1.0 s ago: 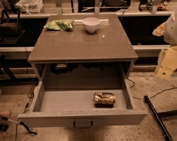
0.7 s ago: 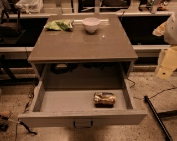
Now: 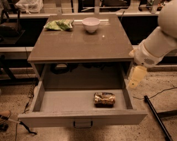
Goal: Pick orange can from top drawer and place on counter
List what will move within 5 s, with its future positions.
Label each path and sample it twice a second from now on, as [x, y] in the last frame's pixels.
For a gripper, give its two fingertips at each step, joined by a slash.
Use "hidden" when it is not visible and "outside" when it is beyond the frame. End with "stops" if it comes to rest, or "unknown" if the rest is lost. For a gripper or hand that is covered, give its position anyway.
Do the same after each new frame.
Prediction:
orange can: [105, 99] [105, 99] [105, 99] [105, 99] [105, 99] [107, 97] [114, 91] [121, 86] [127, 82] [124, 69] [118, 49]
robot gripper: [130, 89]/[131, 77] [117, 95]/[118, 82] [114, 98]/[116, 84] [108, 103]/[110, 89] [104, 105]/[106, 92] [104, 104]/[106, 92] [110, 97]/[111, 86] [116, 91]/[118, 80] [122, 87]/[124, 76] [119, 74]/[121, 62] [113, 55]/[115, 41]

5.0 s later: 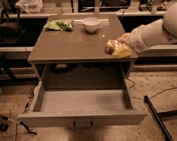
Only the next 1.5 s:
orange can: [118, 49] [107, 39] [97, 35] [95, 38]
robot gripper: [113, 55]/[115, 41] [101, 44]/[104, 32] [92, 39]/[96, 29] [88, 42]/[91, 31]

